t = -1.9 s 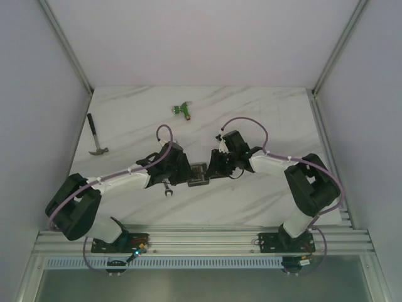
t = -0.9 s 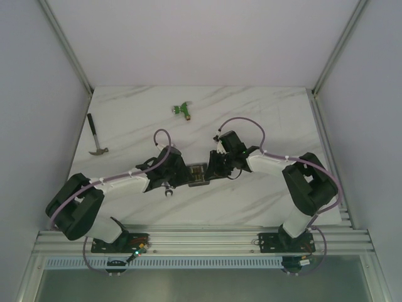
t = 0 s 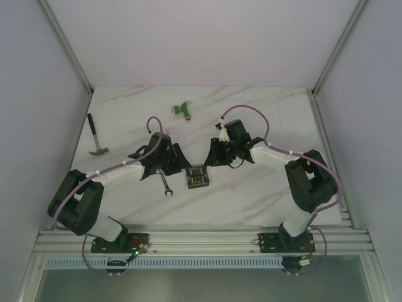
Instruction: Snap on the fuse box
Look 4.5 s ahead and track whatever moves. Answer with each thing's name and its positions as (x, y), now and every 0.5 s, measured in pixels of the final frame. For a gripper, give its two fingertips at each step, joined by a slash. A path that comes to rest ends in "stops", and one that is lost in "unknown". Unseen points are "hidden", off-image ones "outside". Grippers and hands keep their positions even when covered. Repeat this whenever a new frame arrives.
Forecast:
black fuse box with clear cover: (197, 177) (197, 177) (197, 177) (205, 178) (210, 178) stops
robot's left gripper: (181, 170)/(190, 166) (184, 172)/(190, 170) (185, 173)/(190, 170) (195, 179)/(200, 177) (153, 157)/(170, 149) (104, 164)/(120, 149) (98, 161)/(115, 148) (104, 153)/(123, 145) (114, 150)/(134, 147) (114, 149)/(135, 146)
robot's right gripper: (205, 165)/(211, 165) (202, 169)/(206, 169) (203, 169)/(206, 169) (210, 166)/(217, 166) (250, 144)/(270, 146) (271, 149)/(292, 154) (273, 150)/(294, 152) (272, 145)/(293, 148) stops

